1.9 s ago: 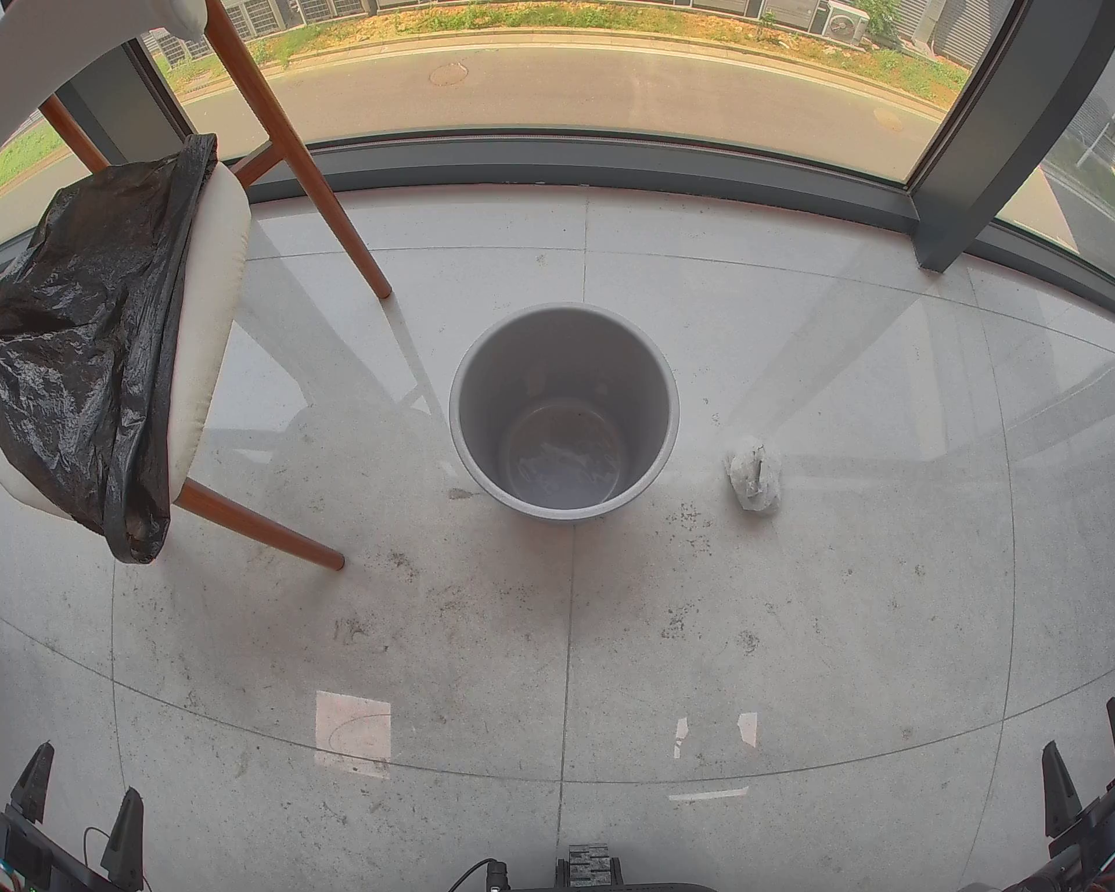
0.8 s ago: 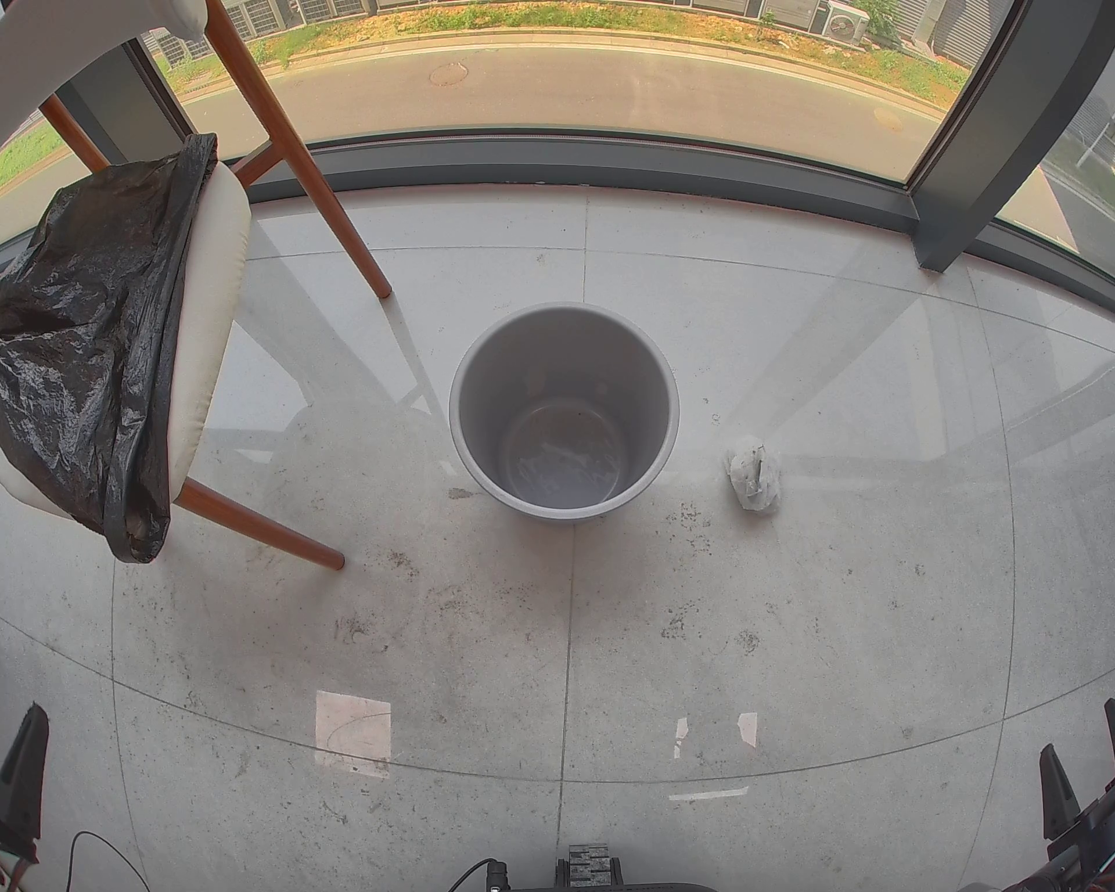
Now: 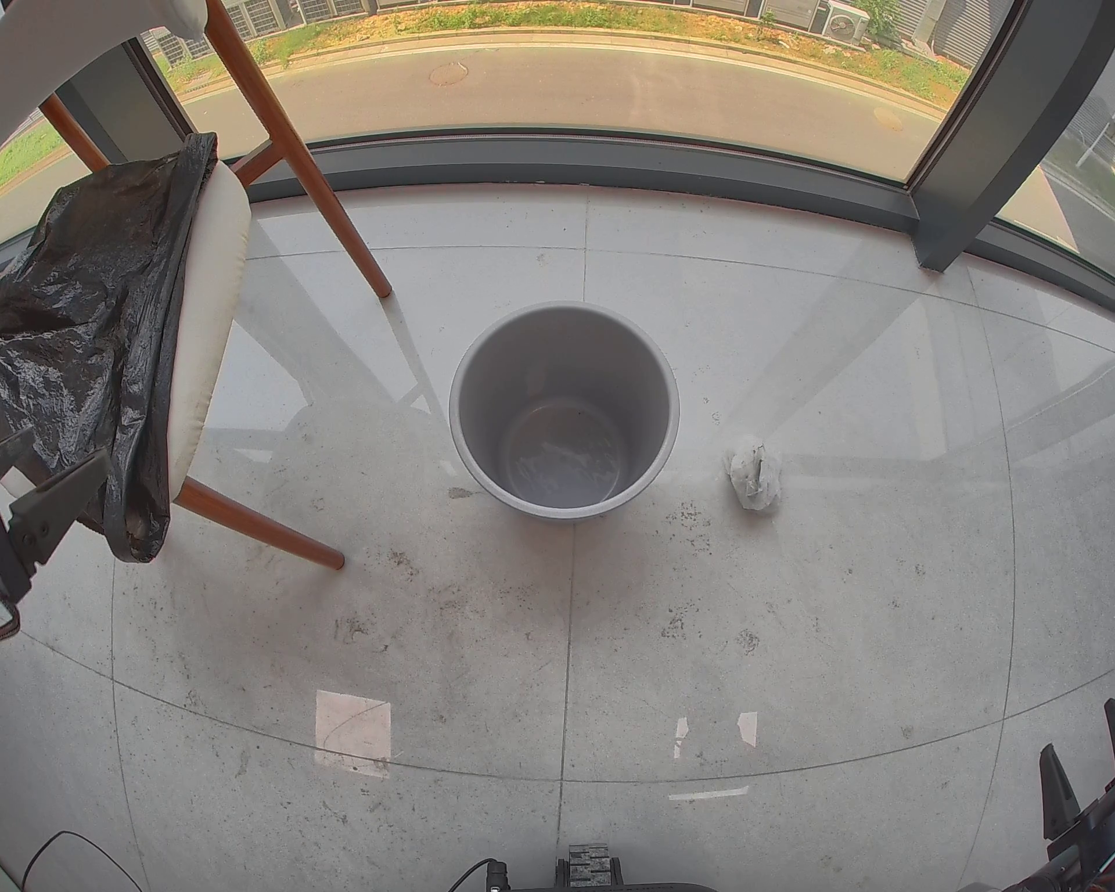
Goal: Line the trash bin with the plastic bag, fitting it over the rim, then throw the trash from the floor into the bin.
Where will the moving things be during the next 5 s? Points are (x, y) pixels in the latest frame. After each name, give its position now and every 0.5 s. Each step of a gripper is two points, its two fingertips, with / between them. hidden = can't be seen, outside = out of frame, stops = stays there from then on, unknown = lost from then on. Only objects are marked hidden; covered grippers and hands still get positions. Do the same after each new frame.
black plastic bag: (101, 340) (101, 340) (101, 340) (101, 340) (106, 340) (73, 348) (99, 345) (124, 342) (184, 338) (297, 333) (409, 328)
robot's left gripper: (33, 438)/(103, 459) (92, 364)/(167, 367) (103, 313)/(182, 302) (117, 316)/(192, 306) (157, 326)/(166, 325) (110, 335)/(116, 334) (73, 330)/(75, 328) (117, 310)/(117, 306) (158, 325)/(154, 321) (342, 283)/(343, 279) (485, 286)/(487, 281)
robot's right gripper: (1048, 746)/(1107, 706) (1048, 747)/(1106, 706) (1048, 747)/(1107, 706) (1048, 747)/(1107, 706) (1048, 746)/(1107, 706) (1048, 746)/(1107, 706) (1048, 747)/(1107, 706) (1047, 747)/(1107, 706) (1047, 747)/(1106, 706) (1047, 747)/(1106, 706) (1095, 707)/outside

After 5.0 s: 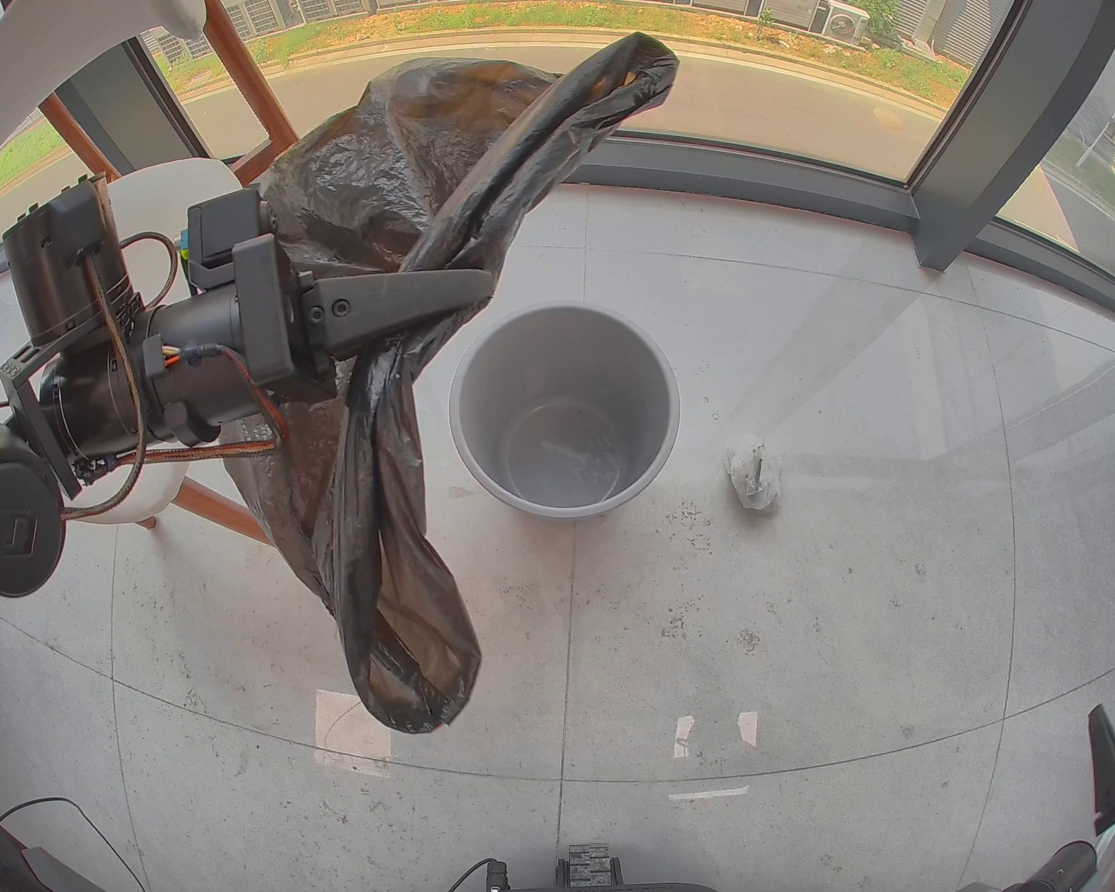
black plastic bag: (409, 328) (530, 411) (592, 449) (594, 457) (586, 462) (582, 460) (576, 466) (570, 485) (568, 494) (577, 488) (582, 485)
robot's left gripper: (485, 286)/(487, 281) (596, 340)/(602, 338) (636, 381)/(645, 380) (639, 390)/(648, 389) (627, 407)/(636, 406) (624, 403)/(632, 403) (624, 405)/(633, 406) (619, 423)/(628, 426) stops
robot's right gripper: (1095, 707)/outside outside/(1107, 557) (981, 485)/(978, 532) (821, 390)/(867, 460) (721, 184)/(796, 268) (717, 178)/(798, 248) (706, 236)/(791, 296) (656, 331)/(753, 373) (659, 316)/(757, 360) (704, 300)/(791, 357) (723, 317)/(801, 401)

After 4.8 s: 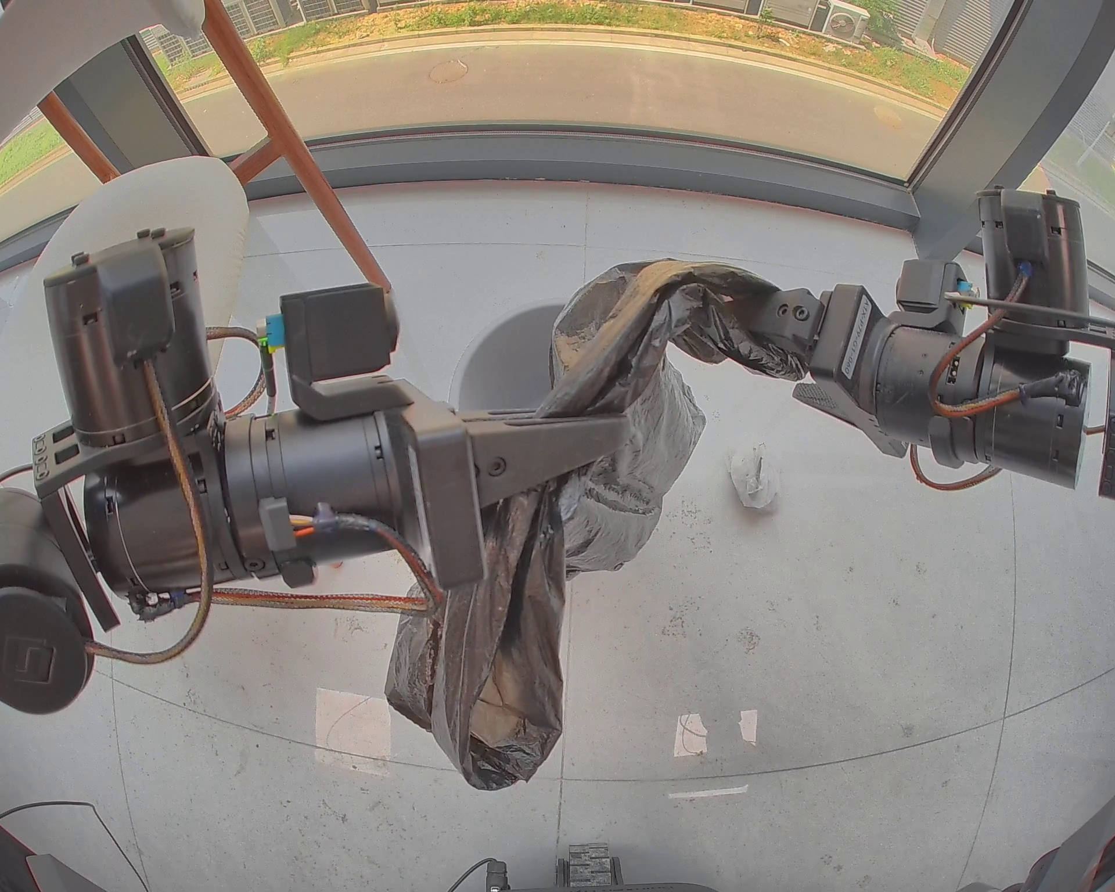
black plastic bag: (582, 484) (582, 485) (580, 484) (575, 479) (571, 475) (546, 408) (500, 353) (514, 384) (544, 436) (561, 460) (597, 450)
robot's left gripper: (614, 424)/(622, 428) (613, 428)/(622, 431) (610, 447)/(618, 451) (609, 450)/(617, 453) (601, 463)/(609, 467) (521, 386)/(528, 388) (478, 293)/(485, 293) (511, 327)/(518, 327) (559, 424)/(566, 426) (582, 456)/(588, 459) (556, 441)/(639, 473)
robot's right gripper: (715, 320)/(797, 392) (728, 322)/(803, 416) (733, 300)/(794, 428) (693, 262)/(751, 392) (692, 325)/(695, 330) (635, 275)/(639, 281) (607, 230)/(610, 236) (606, 267)/(610, 271) (657, 346)/(661, 349) (676, 391)/(679, 393) (684, 388)/(687, 391)

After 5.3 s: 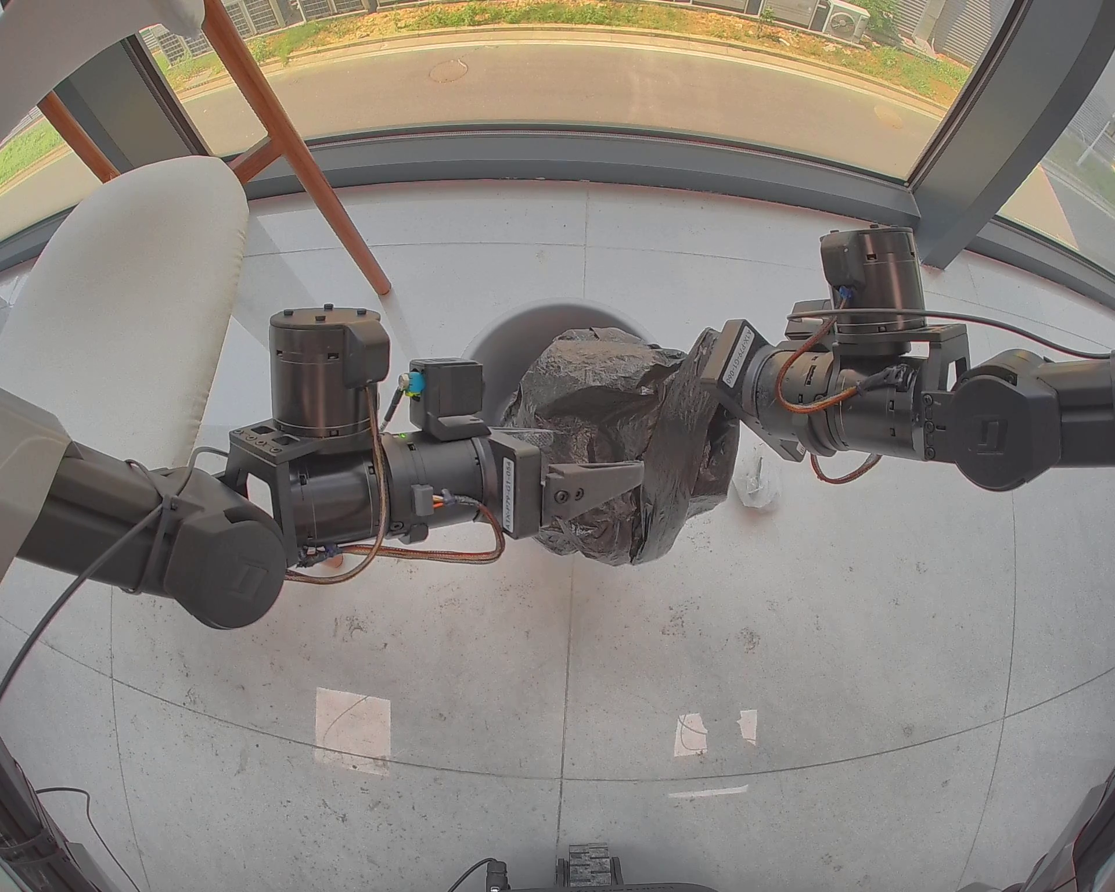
black plastic bag: (618, 444) (617, 451) (613, 448) (611, 446) (614, 445) (612, 446) (601, 444) (579, 433) (573, 423) (575, 405) (561, 359)
robot's left gripper: (553, 441)/(639, 471) (598, 496)/(702, 537) (572, 491)/(678, 524) (583, 470)/(687, 501) (525, 424)/(629, 458) (472, 391)/(575, 422) (465, 394)/(563, 426) (403, 352)/(495, 379) (445, 337)/(494, 350) (493, 344)/(498, 346) (482, 250)/(486, 251)
robot's right gripper: (685, 387)/(688, 390) (689, 386)/(692, 388) (691, 381)/(694, 384) (693, 383)/(696, 385) (699, 385)/(702, 388) (697, 382)/(701, 385) (694, 380)/(697, 383) (691, 384)/(695, 387) (693, 380)/(696, 383) (706, 345)/(709, 347) (699, 270)/(702, 272)

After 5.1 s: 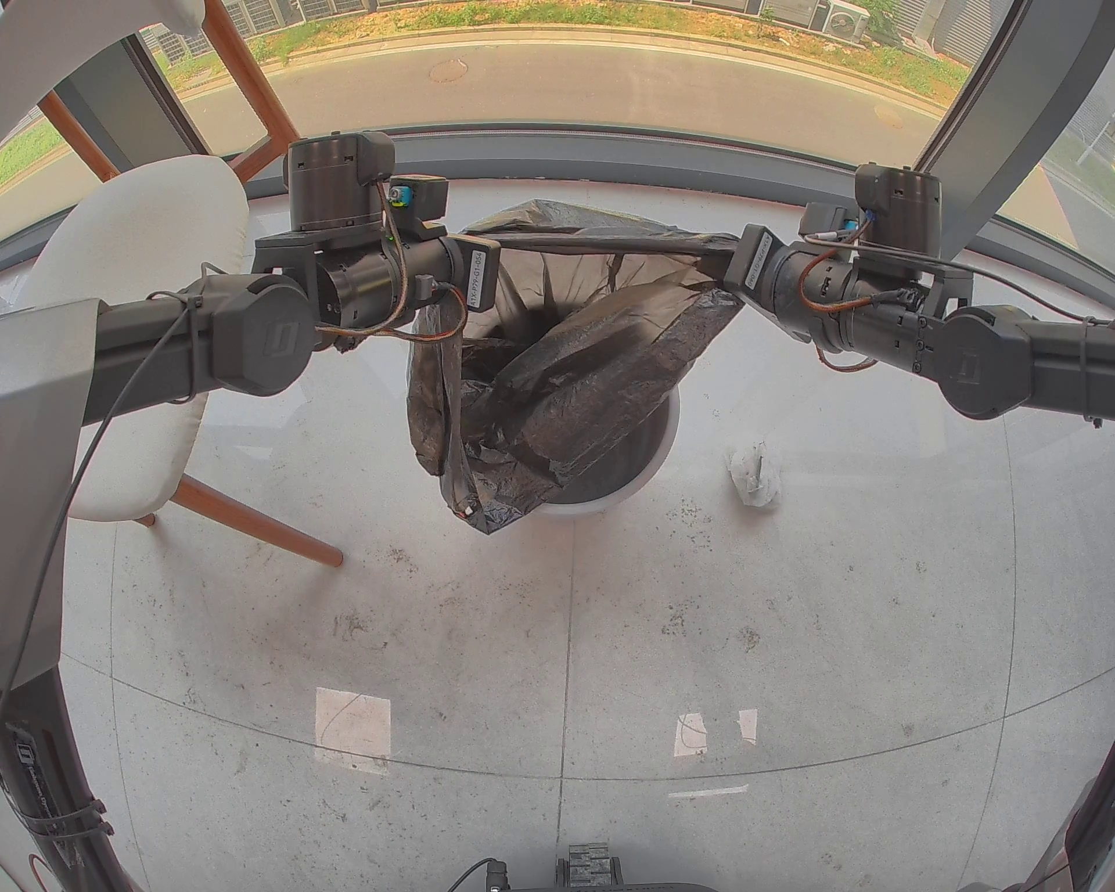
black plastic bag: (557, 348) (578, 378) (570, 383) (571, 387) (572, 394) stops
robot's left gripper: (483, 250)/(487, 251) (493, 278)/(497, 279) (497, 289)/(502, 290) (496, 274)/(510, 276) (441, 336)/(523, 351) (457, 394)/(536, 415) (462, 429)/(537, 456) (468, 392)/(544, 418) (456, 323)/(539, 348) (450, 325)/(546, 370) (261, 523)/(368, 624)
robot's right gripper: (701, 269)/(704, 271) (736, 298)/(739, 300) (701, 304)/(768, 337) (723, 375)/(791, 396) (776, 380)/(841, 401) (786, 382)/(850, 402) (789, 377)/(853, 399) (791, 381)/(855, 402) (798, 387)/(862, 408) (807, 400)/(871, 420) (821, 420)/(883, 437)

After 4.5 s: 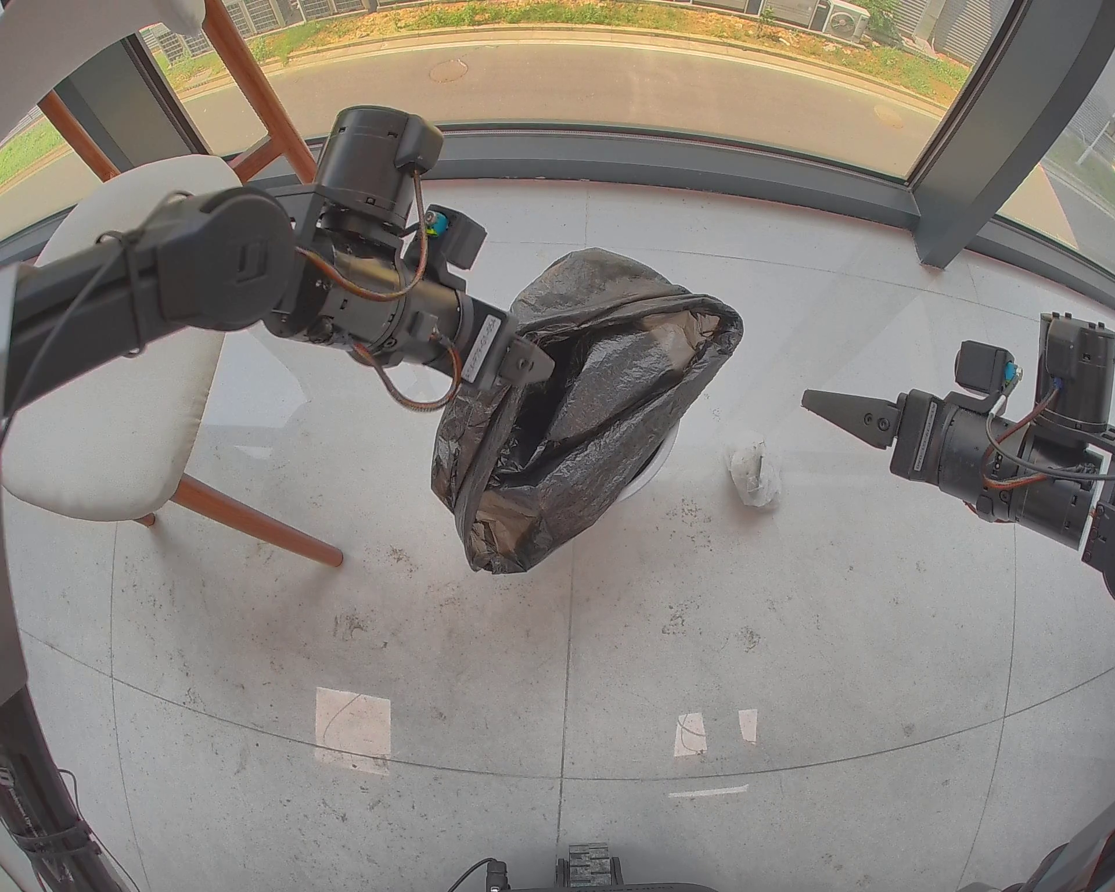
black plastic bag: (573, 401) (573, 401) (573, 401) (573, 401) (573, 401) (573, 401) (574, 406) (575, 442) (578, 526) (585, 582) (585, 585)
robot's left gripper: (450, 325)/(546, 370) (261, 523)/(368, 624) (259, 509)/(373, 571) (393, 359)/(509, 377) (422, 341)/(515, 380) (436, 366)/(522, 403) (422, 393)/(510, 414) (411, 362)/(502, 387) (432, 386)/(525, 416) (433, 516)/(525, 573) (466, 539)/(550, 599)
robot's right gripper: (807, 400)/(871, 420) (821, 420)/(883, 437) (838, 437)/(898, 453) (851, 455)/(910, 470) (866, 470)/(924, 485) (840, 484)/(900, 495) (783, 446)/(849, 462) (772, 463)/(839, 477) (774, 472)/(840, 485) stops

